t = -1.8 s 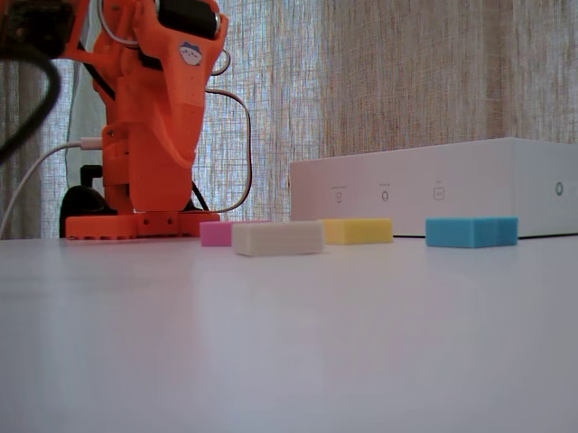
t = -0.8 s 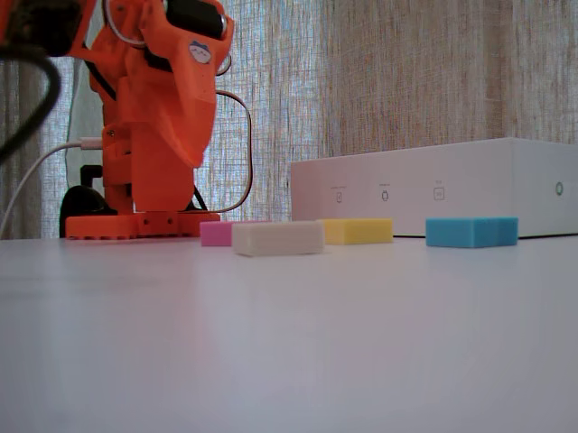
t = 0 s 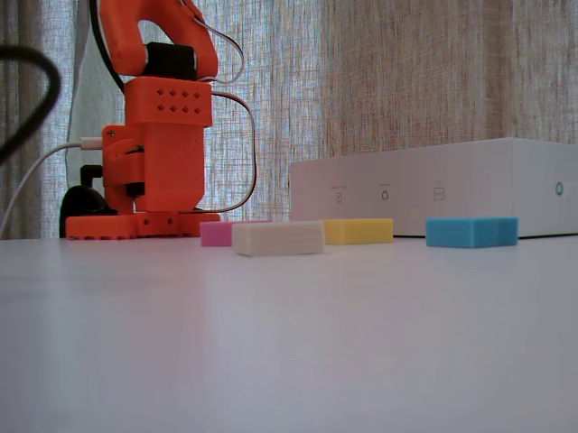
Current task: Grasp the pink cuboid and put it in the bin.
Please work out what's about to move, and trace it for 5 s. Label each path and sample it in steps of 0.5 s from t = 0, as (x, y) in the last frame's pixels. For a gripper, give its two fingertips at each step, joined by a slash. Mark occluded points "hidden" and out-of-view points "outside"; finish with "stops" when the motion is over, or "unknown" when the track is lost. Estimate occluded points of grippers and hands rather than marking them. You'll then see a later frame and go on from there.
pink cuboid: (236, 234) (236, 234) (236, 234) (236, 234) (225, 234) (230, 196) (316, 36) (415, 0) hidden hidden hidden
orange gripper: outside outside (191, 190)/(278, 168) (196, 231)/(283, 213) (193, 240)/(263, 229) (204, 201)/(257, 196) (260, 47)/(322, 39) outside (399, 149)/(452, 116) outside outside

